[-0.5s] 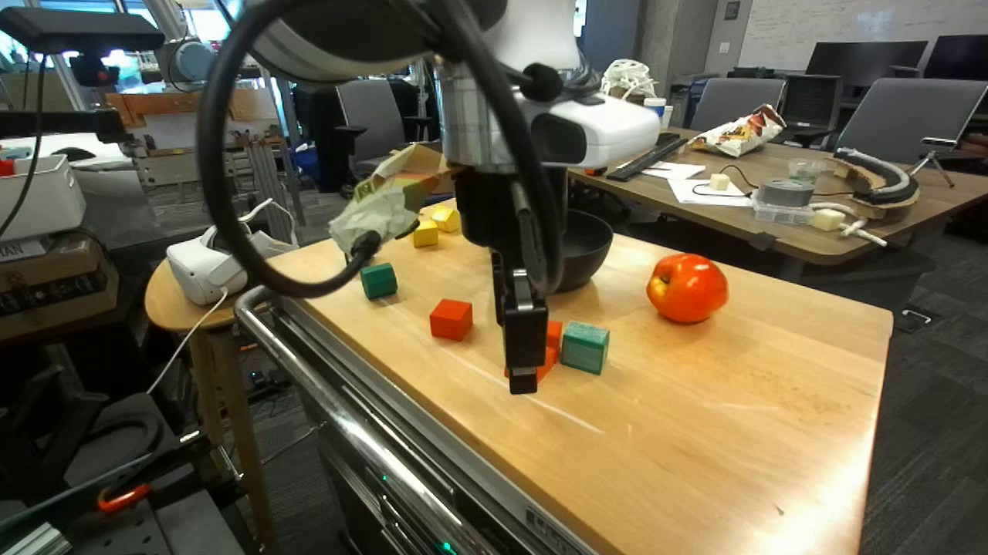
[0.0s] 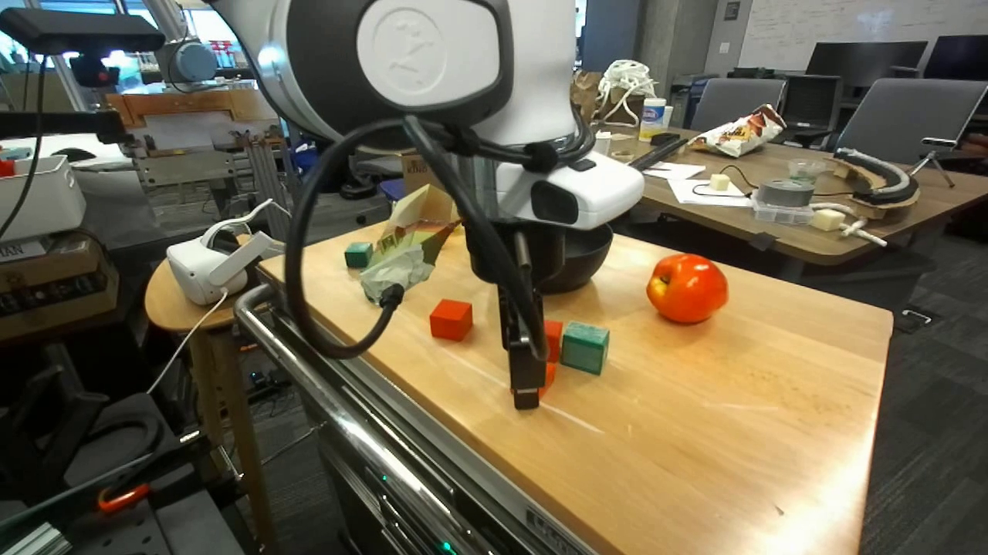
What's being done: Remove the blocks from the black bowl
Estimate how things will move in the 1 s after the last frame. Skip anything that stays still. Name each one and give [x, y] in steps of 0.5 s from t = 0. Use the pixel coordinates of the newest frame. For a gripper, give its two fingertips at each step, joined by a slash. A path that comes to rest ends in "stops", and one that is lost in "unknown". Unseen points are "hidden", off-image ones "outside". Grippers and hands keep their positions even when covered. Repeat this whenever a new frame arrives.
gripper: [526, 404]/[521, 371] [540, 394]/[527, 337] [578, 227]/[548, 179]

